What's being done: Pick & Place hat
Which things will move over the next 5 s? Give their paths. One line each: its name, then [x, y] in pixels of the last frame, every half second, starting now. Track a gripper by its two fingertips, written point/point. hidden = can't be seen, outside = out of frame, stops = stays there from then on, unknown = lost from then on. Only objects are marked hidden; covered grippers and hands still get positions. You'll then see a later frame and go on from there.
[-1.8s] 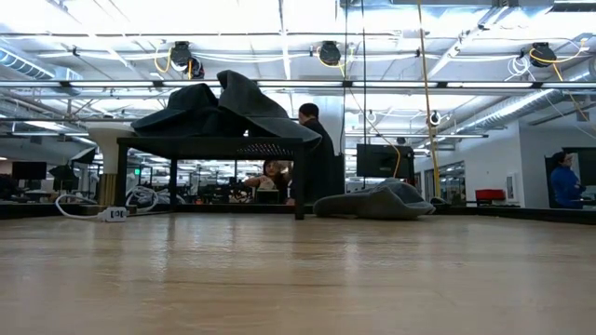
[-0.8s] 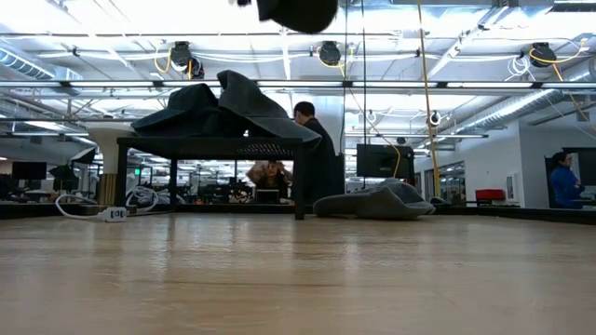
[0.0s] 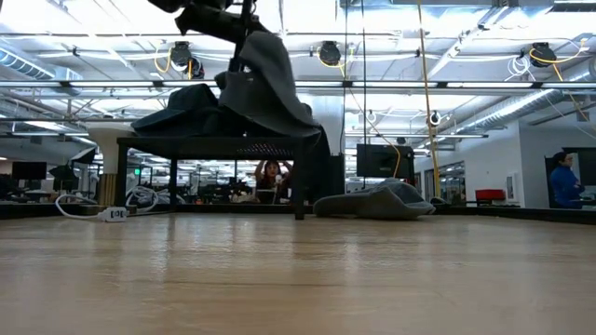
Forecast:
dark gray baseball cap: [275, 79] [271, 95] stops
gray baseball cap: [376, 200] [376, 200] [376, 200] [376, 200] [376, 200] [376, 200] [376, 200] [376, 200] [376, 200] [380, 199] [405, 149]
robot's left gripper: [281, 41]/[281, 40] [261, 80]/[262, 78] [243, 102]/[244, 100] [228, 101]/[246, 87] [215, 71]/[236, 51] [202, 35]/[218, 14] [206, 17]/outside [207, 15]/outside [207, 15]/outside [210, 10]/outside outside
robot's right gripper: outside outside outside outside outside [360, 38]/[364, 45] [352, 126]/[354, 115] [362, 184]/[362, 167] [354, 216]/[354, 197] [357, 206]/[357, 204] [384, 151]/[384, 151]

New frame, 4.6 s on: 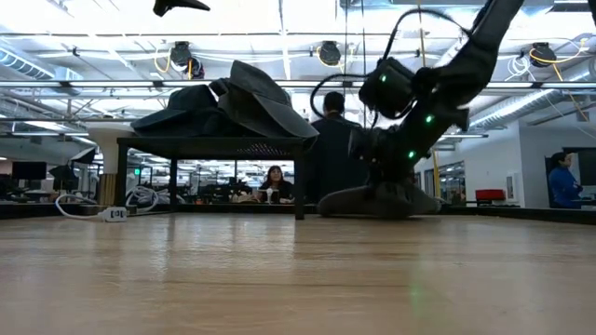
gray baseball cap: [381, 198] [411, 137] [406, 63] [382, 7] hidden hidden hidden hidden hidden hidden hidden
robot's left gripper: [211, 10]/outside outside outside outside outside outside outside outside outside outside outside
robot's right gripper: [361, 201]/[361, 200] [389, 130]/[389, 130] [398, 26]/[398, 26] outside outside outside outside outside outside outside outside

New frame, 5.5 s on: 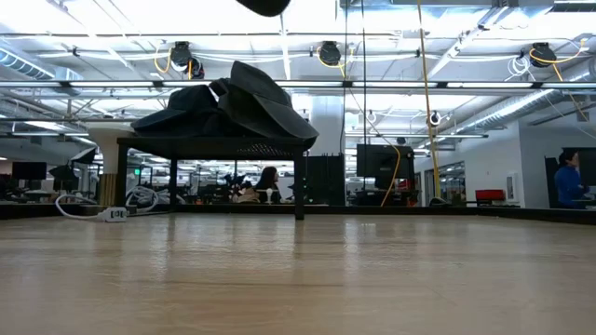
dark gray baseball cap: [267, 98] [267, 98] [267, 98] [268, 99] [270, 101] [274, 105] [274, 110] stops
gray baseball cap: [264, 3] [277, 8] [268, 22] [268, 29] [271, 36] [270, 63] [263, 87] [256, 96] stops
robot's left gripper: outside outside outside outside outside [278, 18]/[277, 15] [254, 78]/[254, 76] [234, 115]/[235, 113] [236, 105]/[241, 98] [217, 97]/[229, 87] [206, 55]/[219, 40]

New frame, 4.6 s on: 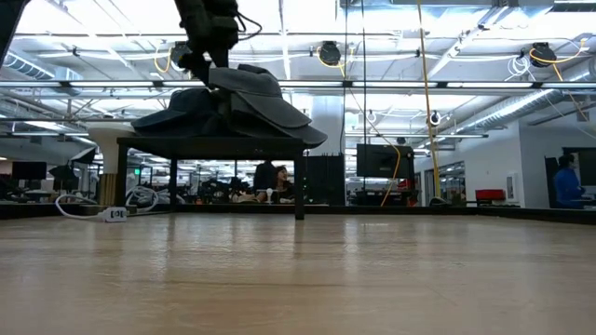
robot's left gripper: [215, 91]/[229, 80] [202, 44]/[214, 27] [199, 4]/outside [204, 33]/[207, 10] [195, 70]/[197, 45] [180, 86]/[181, 63] [169, 89]/[167, 67] [159, 113]/[162, 93] [159, 108]/[157, 88] stops
robot's right gripper: outside outside outside [401, 31]/[386, 53] [437, 56]/[421, 76] [431, 82]/[423, 98] [440, 79]/[433, 94] [449, 95]/[443, 109] [460, 109]/[455, 123] [452, 127]/[461, 138] [443, 129]/[453, 141]

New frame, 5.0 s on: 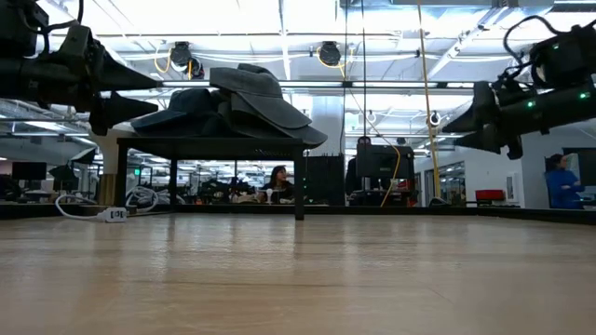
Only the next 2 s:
robot's right gripper: [443, 129]/[453, 141] [452, 171]/[463, 175] [443, 151]/[454, 156] stops

